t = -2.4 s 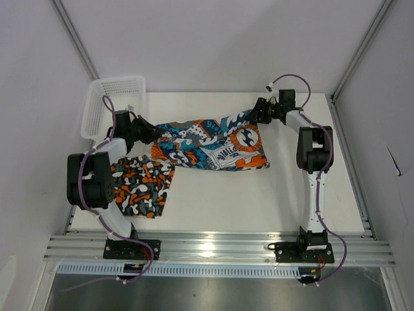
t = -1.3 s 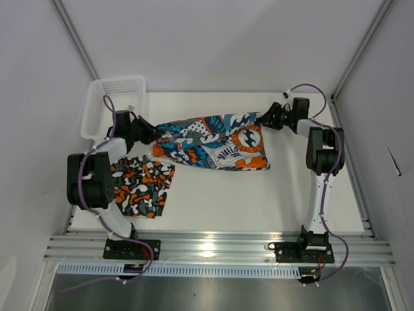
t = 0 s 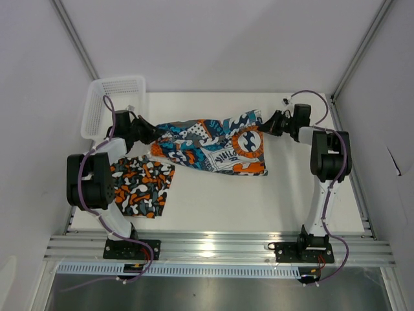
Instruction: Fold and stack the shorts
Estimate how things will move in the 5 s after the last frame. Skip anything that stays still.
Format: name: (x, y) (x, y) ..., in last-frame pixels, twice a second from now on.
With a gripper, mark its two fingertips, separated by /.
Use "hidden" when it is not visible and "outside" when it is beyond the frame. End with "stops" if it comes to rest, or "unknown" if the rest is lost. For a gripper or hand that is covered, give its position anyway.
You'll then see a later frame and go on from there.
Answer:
blue and orange patterned shorts: (216, 144) (216, 145) (216, 146) (215, 147) (215, 147) (226, 136) (233, 123) (233, 125) (229, 147) (228, 158) (228, 158)
robot's left gripper: (164, 132)/(164, 132) (165, 125)/(165, 125) (166, 126)/(166, 126) (167, 127)/(167, 127) (167, 128)/(167, 128) (168, 127)/(168, 127) (167, 108)/(167, 108) (161, 90)/(161, 90) (180, 131)/(180, 131) (181, 143)/(185, 136) (183, 142)/(183, 142)
robot's right gripper: (259, 129)/(259, 129) (257, 132)/(257, 132) (254, 135)/(257, 136) (253, 125)/(257, 128) (254, 127)/(255, 128) (263, 123)/(263, 123) (282, 100)/(282, 100) (301, 93)/(301, 93) (270, 139)/(270, 139) (268, 141)/(268, 141) (266, 138)/(266, 139)

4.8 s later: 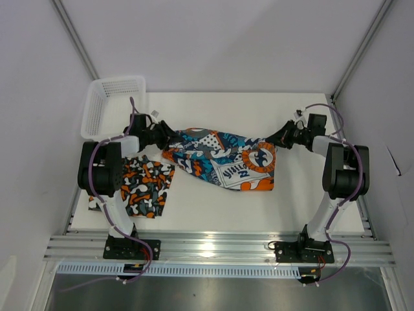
blue and orange patterned shorts: (228, 158) (228, 156) (231, 140) (235, 99) (227, 104) (224, 109) (227, 114) (230, 113) (231, 133) (224, 150) (216, 153)
robot's left gripper: (182, 144)/(185, 140) (182, 141)/(182, 141) (182, 114)/(182, 114) (167, 81)/(167, 81) (168, 76)/(168, 76) (163, 75)/(163, 75) (165, 86)/(165, 86) (178, 87)/(178, 87) (182, 113)/(182, 113) stops
robot's right gripper: (266, 140)/(266, 140) (267, 135)/(267, 135) (282, 111)/(282, 111) (307, 90)/(307, 90) (278, 81)/(278, 81) (299, 87)/(299, 87) (295, 92)/(295, 92) (293, 91)/(293, 91) (290, 116)/(290, 116) (275, 141)/(275, 141) (267, 142)/(271, 149)

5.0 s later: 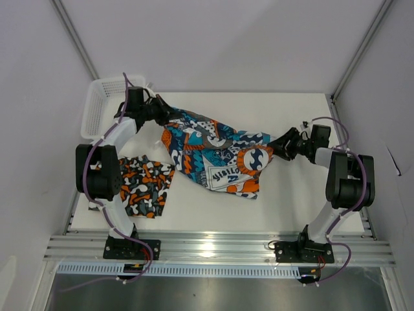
blue and orange patterned shorts: (216, 154) (214, 152) (214, 152) (214, 152) (214, 152) (214, 152) (214, 152) (214, 152) (214, 153) (212, 153) (208, 158)
robot's left gripper: (183, 116)/(183, 116) (182, 116)/(182, 116) (182, 116)/(182, 116) (182, 116)/(182, 116) (182, 116)/(182, 116) (182, 116)/(182, 116) (183, 117)/(183, 117) (184, 118)/(184, 118) (186, 119)/(186, 119) (187, 120)/(187, 120) (192, 125)/(192, 125)
robot's right gripper: (268, 145)/(271, 151) (265, 140)/(268, 147) (265, 141)/(268, 148) (266, 141)/(269, 147) (267, 142)/(269, 148) (266, 142)/(269, 148) (261, 145)/(263, 150) (264, 145)/(267, 148) (263, 147)/(263, 147) (253, 144)/(253, 144) (212, 181)/(217, 180)

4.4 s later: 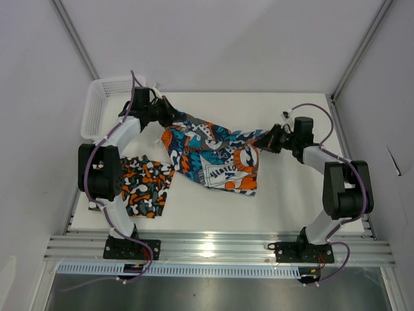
blue and orange patterned shorts: (212, 153) (208, 157) (204, 161) (202, 163) (202, 163) (202, 163) (202, 163) (203, 163) (212, 162) (215, 163) (216, 163)
robot's left gripper: (187, 120)/(187, 120) (192, 125)/(192, 125) (192, 131)/(192, 131) (192, 131)/(192, 131) (192, 131)/(192, 131) (192, 130)/(192, 130) (191, 130)/(191, 130) (191, 130)/(191, 130) (188, 128)/(188, 128) stops
robot's right gripper: (253, 144)/(253, 144) (212, 181)/(217, 180) (219, 173)/(227, 172) (187, 185)/(195, 177) (179, 184)/(189, 174) (182, 180)/(193, 171) (188, 174)/(196, 167) (201, 166)/(201, 166) (246, 141)/(246, 141) (251, 152)/(251, 152) (261, 158)/(265, 161)

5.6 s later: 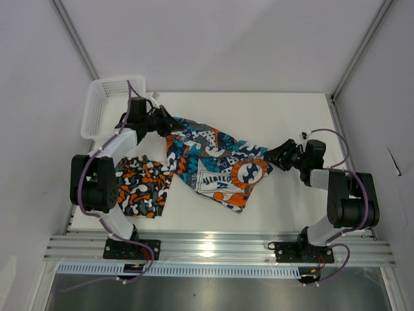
blue and orange patterned shorts: (216, 163) (216, 163) (217, 161) (217, 158) (218, 115) (200, 96) (198, 135) (215, 113) (208, 140) (201, 166) (207, 173)
robot's left gripper: (185, 128)/(185, 128) (185, 128)/(185, 128) (184, 127)/(184, 127) (185, 119)/(185, 119) (176, 82)/(176, 82) (144, 72)/(144, 72) (150, 80)/(150, 80) (164, 44)/(164, 44) (174, 72)/(174, 72) (136, 120)/(136, 120) (176, 78)/(176, 78)
robot's right gripper: (265, 153)/(268, 158) (266, 153)/(267, 158) (267, 146)/(267, 146) (266, 133)/(266, 133) (281, 78)/(281, 78) (303, 72)/(303, 72) (304, 82)/(304, 82) (312, 48)/(312, 48) (319, 64)/(319, 64) (315, 112)/(315, 112) (317, 107)/(317, 107)

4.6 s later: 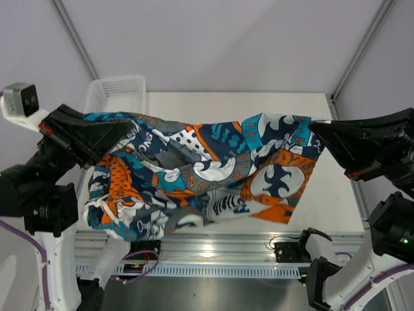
blue and orange patterned shorts: (199, 172) (209, 173) (217, 171) (220, 157) (221, 147) (221, 148) (221, 148) (223, 149) (232, 151) (238, 153) (238, 152)
robot's left gripper: (134, 113)/(134, 113) (184, 97)/(184, 97) (209, 106)/(209, 106) (208, 89)/(211, 76) (186, 92)/(193, 78) (171, 121)/(184, 109) (166, 135)/(180, 123) (162, 137)/(177, 126) (163, 145)/(177, 134) (173, 138)/(184, 127) (185, 138)/(191, 132)
robot's right gripper: (315, 113)/(315, 113) (306, 131)/(306, 131) (295, 144)/(295, 144) (305, 109)/(306, 120) (292, 109)/(299, 118) (249, 130)/(252, 132) (231, 166)/(235, 167) (239, 171)/(240, 171) (262, 170)/(266, 170) (229, 183)/(239, 179) (226, 221)/(238, 212)

